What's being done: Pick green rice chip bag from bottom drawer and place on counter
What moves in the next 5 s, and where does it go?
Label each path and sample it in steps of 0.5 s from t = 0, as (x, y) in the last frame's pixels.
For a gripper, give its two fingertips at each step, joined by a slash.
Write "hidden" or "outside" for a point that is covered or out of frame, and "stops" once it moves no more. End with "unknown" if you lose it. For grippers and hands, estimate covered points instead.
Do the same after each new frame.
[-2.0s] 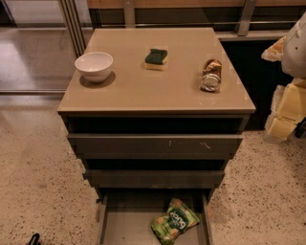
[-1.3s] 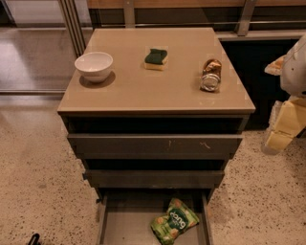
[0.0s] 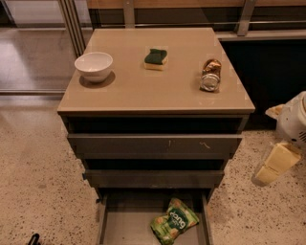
robot gripper: (256, 182)/(266, 112) (244, 208)/(258, 148) (239, 219)/(257, 165) (236, 223)/(259, 172) (231, 228)/(255, 181) (224, 232)/(249, 191) (218, 236)/(243, 201) (209, 237)/(234, 206) (199, 236)/(223, 211) (199, 239)/(223, 213) (199, 242)/(222, 219)

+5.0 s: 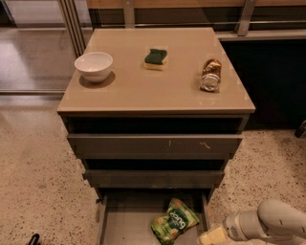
robot gripper: (199, 242)/(222, 219) (189, 237)/(211, 217) (184, 234)/(205, 215) (183, 234)/(204, 217) (179, 234)/(199, 220) (177, 232)/(196, 218) (175, 228)/(193, 214) (173, 233)/(191, 220) (172, 230)/(188, 219) (172, 225)/(186, 216) (172, 224)/(185, 215)

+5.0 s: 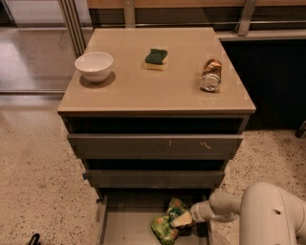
green rice chip bag: (175, 222) (175, 222) (174, 221) (173, 221) (171, 220) (169, 219) (168, 219) (168, 218) (162, 213) (156, 208) (153, 203)
robot gripper: (172, 224)/(185, 215) (171, 225)/(184, 217) (172, 225)/(183, 218) (174, 224)/(182, 219) (175, 222)/(181, 218) (178, 219)/(180, 217) (179, 218)/(181, 216) (179, 217)/(181, 215) (175, 211)/(178, 207) (170, 203)/(173, 197) (168, 198)/(172, 191)

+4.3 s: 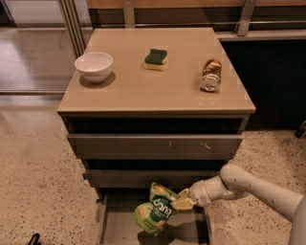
green rice chip bag: (157, 209) (154, 205) (151, 200) (150, 192) (153, 178) (156, 164) (160, 140) (163, 113) (161, 91) (157, 74) (159, 67)
robot gripper: (171, 205)/(174, 200) (169, 200)/(172, 193) (167, 195)/(170, 186) (166, 187)/(170, 177) (169, 172)/(173, 162) (173, 158)/(176, 147) (176, 133)/(180, 121) (179, 105)/(183, 92) (178, 82)/(182, 66) (173, 64)/(177, 48) (175, 57)/(179, 43)

